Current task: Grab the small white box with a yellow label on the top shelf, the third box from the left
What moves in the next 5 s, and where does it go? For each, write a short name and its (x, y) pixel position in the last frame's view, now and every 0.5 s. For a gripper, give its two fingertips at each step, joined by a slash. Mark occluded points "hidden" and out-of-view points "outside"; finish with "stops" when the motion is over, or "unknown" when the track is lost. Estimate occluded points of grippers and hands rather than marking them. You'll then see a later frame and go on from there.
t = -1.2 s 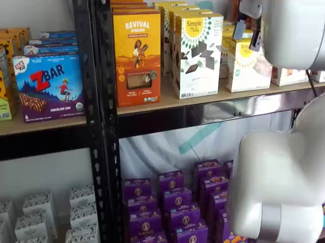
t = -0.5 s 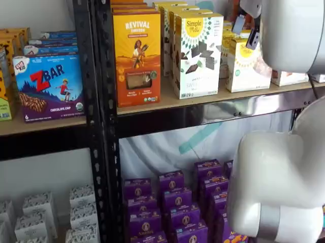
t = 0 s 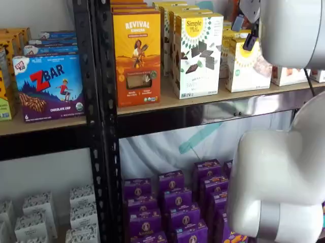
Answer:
small white box with yellow label: (249, 65) (249, 65) (249, 65) (249, 65) (249, 65) (250, 66) (251, 66) (252, 67) (253, 69) (254, 77) (257, 82)
robot gripper: (235, 30)/(247, 50) (235, 36)/(247, 55) (236, 41)/(248, 59) (240, 47)/(252, 64) (242, 50)/(252, 65) (242, 52)/(251, 65) (243, 54)/(250, 64) (244, 56)/(250, 63) (246, 56)/(252, 63) (250, 60)/(256, 68) (253, 63)/(259, 71)

